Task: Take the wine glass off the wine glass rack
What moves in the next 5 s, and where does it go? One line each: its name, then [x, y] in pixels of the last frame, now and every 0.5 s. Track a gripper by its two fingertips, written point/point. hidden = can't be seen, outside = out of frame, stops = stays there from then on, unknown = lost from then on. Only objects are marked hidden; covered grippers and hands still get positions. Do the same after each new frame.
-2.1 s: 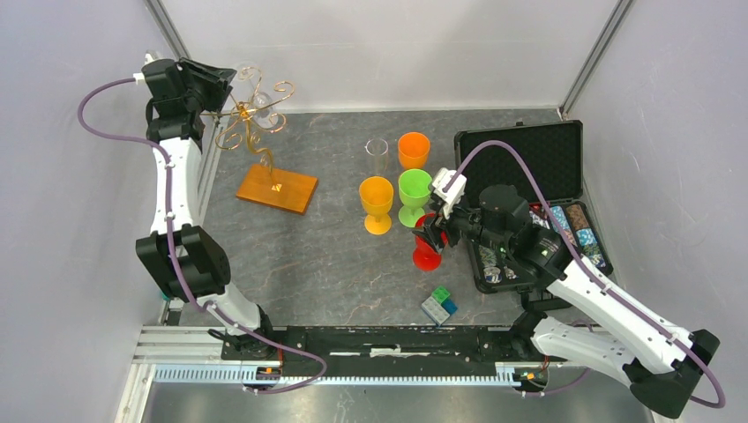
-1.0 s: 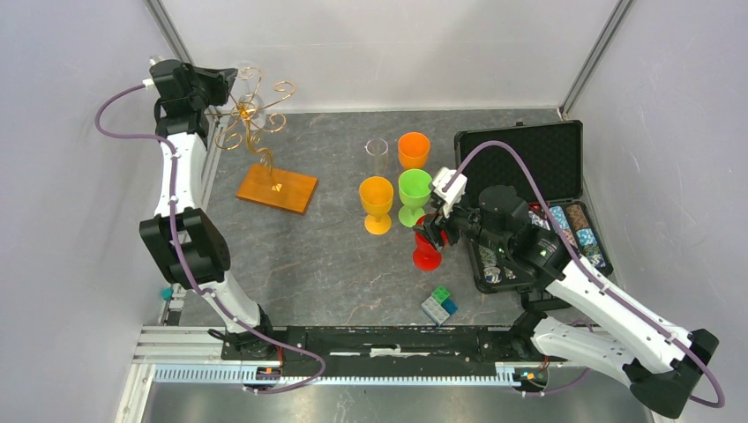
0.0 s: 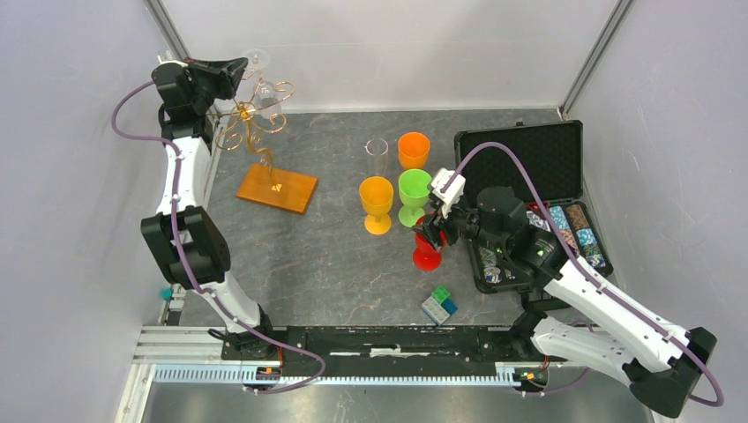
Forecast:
clear wine glass: [264, 88] [256, 86] [243, 78] [241, 62] [266, 33] [305, 57] [341, 111] [341, 179] [340, 195] [338, 205] [339, 206]
robot's left gripper: [246, 59]/[246, 59] [237, 67]/[237, 67] [221, 65]/[221, 65] [216, 40]/[216, 40] [243, 12]/[243, 12] [274, 30]/[274, 30] [313, 87]/[313, 87] [320, 159]/[320, 159] [320, 175]/[320, 175] [320, 179]/[320, 179] [321, 188]/[315, 174]
robot's right gripper: [413, 225]/[428, 204] [412, 226]/[426, 205] [410, 226]/[425, 204] [410, 226]/[424, 204] [409, 226]/[427, 201] [406, 227]/[426, 197] [396, 215]/[414, 179] [371, 204]/[387, 165] [343, 209]/[347, 182] [329, 202]/[330, 193] [327, 194]/[327, 194]

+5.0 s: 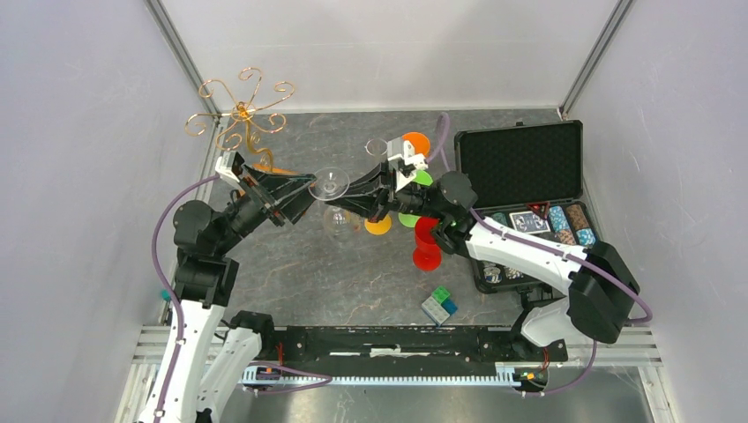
clear wine glass: [337, 207] [377, 186] [382, 175] [367, 173] [363, 167] [359, 160] [354, 158] [349, 157] [337, 159] [331, 199] [339, 233]
robot's left gripper: [321, 187]/[315, 174] [323, 200]/[316, 179] [331, 197]/[317, 175] [328, 201]/[313, 178] [329, 196]/[315, 175] [324, 179]/[322, 176] [312, 167]/[312, 167] [308, 163]/[308, 163] [311, 160]/[311, 160] [314, 208]/[314, 208] [332, 227]/[332, 227]
robot's right gripper: [327, 194]/[327, 194] [381, 166]/[381, 166] [388, 156]/[388, 156] [378, 149]/[378, 149] [374, 141]/[374, 141] [374, 136]/[374, 136] [374, 139]/[374, 139] [369, 152]/[373, 148] [411, 176]/[415, 165] [441, 184]/[455, 177] [456, 191]/[477, 190]

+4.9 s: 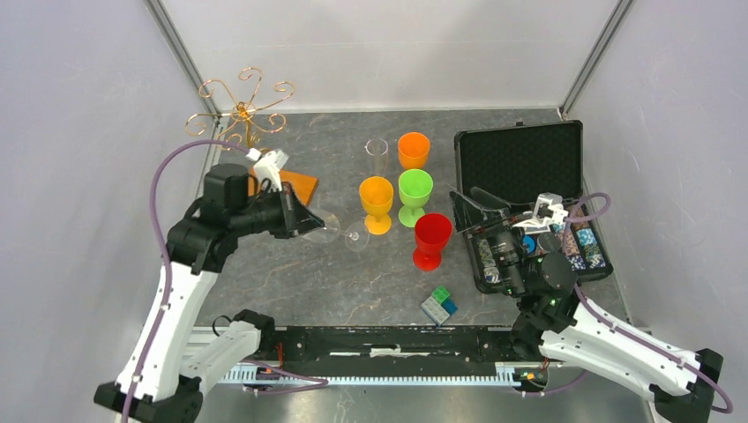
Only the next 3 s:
clear wine glass: [333, 229] [366, 253] [380, 243] stops
robot's left gripper: [324, 223]/[324, 223] [371, 249]/[371, 249] [392, 238]/[392, 238] [385, 235]/[394, 239] [355, 204]/[390, 217] [247, 206]/[287, 208] [178, 220]/[217, 211]
robot's right gripper: [451, 190]/[470, 187] [474, 197]/[496, 199] [486, 201]/[508, 205] [488, 203]/[510, 207] [493, 202]/[519, 207] [516, 196]/[556, 201] [547, 202]/[588, 214]

